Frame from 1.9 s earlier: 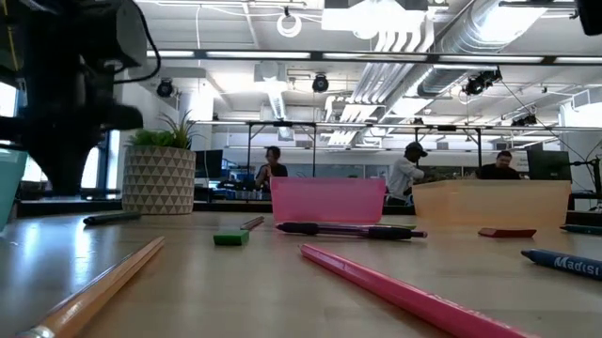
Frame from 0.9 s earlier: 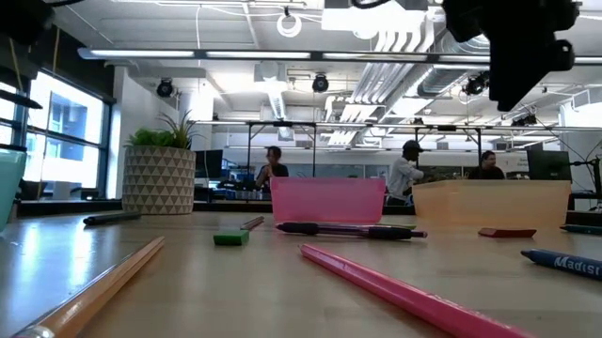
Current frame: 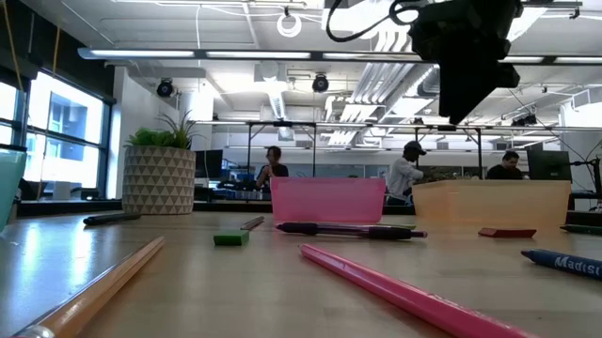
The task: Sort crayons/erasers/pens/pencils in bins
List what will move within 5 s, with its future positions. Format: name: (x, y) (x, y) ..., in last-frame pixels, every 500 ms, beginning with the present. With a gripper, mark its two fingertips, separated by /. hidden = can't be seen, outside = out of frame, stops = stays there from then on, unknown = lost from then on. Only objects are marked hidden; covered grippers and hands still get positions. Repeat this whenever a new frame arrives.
red eraser: (507, 233) (507, 233) (507, 233) (507, 233) (507, 233) (507, 233) (507, 233) (495, 229) (483, 226) (455, 208) (368, 136)
robot's left gripper: outside outside outside (42, 53)/(51, 35) (113, 79)/(119, 67) (132, 89)/(138, 80) (147, 91)/(153, 83) (151, 89)/(158, 80) (156, 92)/(162, 84) (139, 118)/(146, 112) (133, 129)/(141, 125)
robot's right gripper: (442, 117)/(451, 123) (393, 86)/(400, 97) (375, 68)/(379, 81) (393, 116)/(399, 124) (449, 132)/(445, 140) (500, 162)/(481, 167) (511, 202)/(489, 203) (519, 246)/(497, 242) (510, 246)/(503, 245) (461, 216)/(457, 216) (360, 130)/(362, 133)

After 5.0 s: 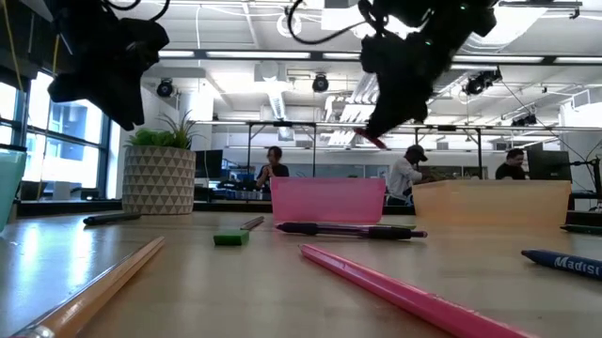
red eraser: (371, 138) (339, 114) (336, 162) hidden hidden hidden hidden hidden hidden hidden hidden
robot's left gripper: (133, 129)/(141, 125) (139, 130)/(148, 126) (164, 120)/(172, 115) (191, 96)/(198, 89) (194, 91)/(201, 83) (203, 92)/(211, 84) (219, 131)/(229, 125) (241, 173)/(253, 168) (243, 197)/(256, 193) (247, 219)/(260, 216) (241, 224)/(251, 223)
robot's right gripper: (365, 134)/(366, 136) (334, 106)/(336, 108) (334, 160)/(336, 161) (345, 188)/(347, 188) (344, 186)/(351, 189) (348, 151)/(356, 156) (371, 130)/(378, 134) (383, 124)/(390, 127) stops

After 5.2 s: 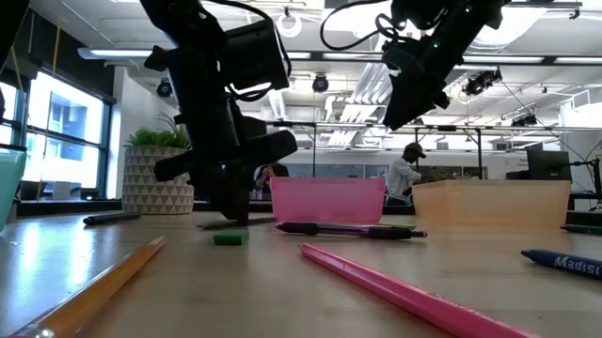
dark pencil: (237, 223) (234, 223) (236, 223) (285, 155) (333, 87) (382, 19) (385, 18) (388, 17) (485, 48) (581, 80) hidden
robot's left gripper: (234, 226)/(239, 226) (226, 232)/(227, 232) (233, 229)/(234, 229) (281, 180)/(281, 180) (372, 66)/(372, 65) (384, 17)/(384, 15) (384, 14)/(384, 13) (383, 19)/(384, 16) (369, 72)/(375, 57) (364, 83)/(369, 72) (362, 88)/(367, 78)
robot's right gripper: (385, 125)/(391, 128) (385, 125)/(391, 128) (406, 111)/(410, 116) (434, 47)/(432, 61) (444, 9)/(437, 27) outside/(408, 3) outside/(384, 6) (387, 1)/(387, 3) (452, 38)/(452, 38) (588, 16)/(588, 17) outside

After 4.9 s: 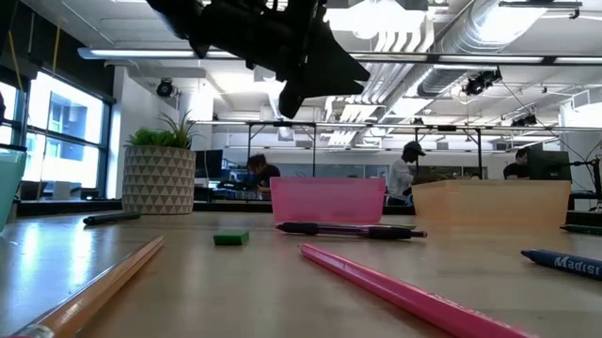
robot's left gripper: (362, 88)/(367, 77) (349, 104)/(354, 96) (280, 103)/(283, 98) (229, 78)/(231, 71) (172, 132)/(173, 128) (188, 131)/(190, 125) (193, 128)/(196, 122) (203, 123)/(206, 116) (207, 121)/(210, 114) (213, 117)/(216, 110) (213, 117)/(216, 110)
robot's right gripper: outside outside outside outside outside (536, 60)/(545, 73) (589, 143)/(599, 147) (586, 184)/(596, 187) (574, 212)/(595, 217) (579, 235)/(600, 235) (592, 241)/(595, 241)

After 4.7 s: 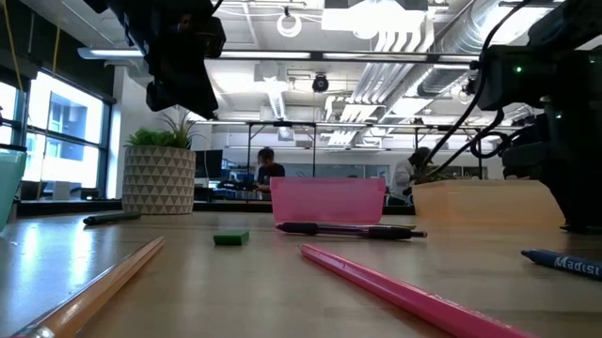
dark green pen: (591, 230) (589, 230) (534, 188) (461, 146) (474, 169) hidden hidden hidden hidden hidden hidden
robot's left gripper: (213, 117)/(216, 110) (213, 117)/(216, 110) (213, 117)/(217, 110) (214, 118)/(218, 111) (219, 114)/(223, 107) (231, 115)/(237, 105) (209, 134)/(223, 113) (230, 77)/(241, 55) (230, 89)/(240, 76) (227, 154)/(234, 148) (242, 167)/(259, 154)
robot's right gripper: (586, 241)/outside (590, 239)/(590, 239) (506, 185)/(506, 185) (449, 141)/(449, 141) (461, 166)/(461, 166) (464, 193)/(464, 193) (462, 198)/(469, 197) (450, 161)/(458, 162) (459, 142)/(467, 145) stops

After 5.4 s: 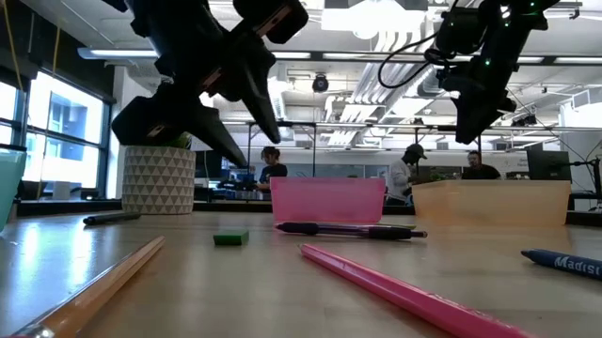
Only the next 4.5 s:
green eraser: (231, 238) (231, 238) (231, 238) (231, 238) (231, 238) (231, 238) (226, 236) (219, 237) (219, 238) (304, 188)
robot's left gripper: (250, 165)/(278, 144) (269, 98)/(288, 83) (225, 95)/(237, 90) (237, 136)/(242, 134) (231, 162)/(251, 158) (230, 217)/(270, 211) (225, 237)/(259, 234) (211, 252)/(237, 252) (227, 245)/(239, 245) (314, 185)/(324, 182)
robot's right gripper: (458, 142)/(464, 144) (458, 142)/(463, 143) (454, 141)/(459, 142) (451, 139)/(456, 141) stops

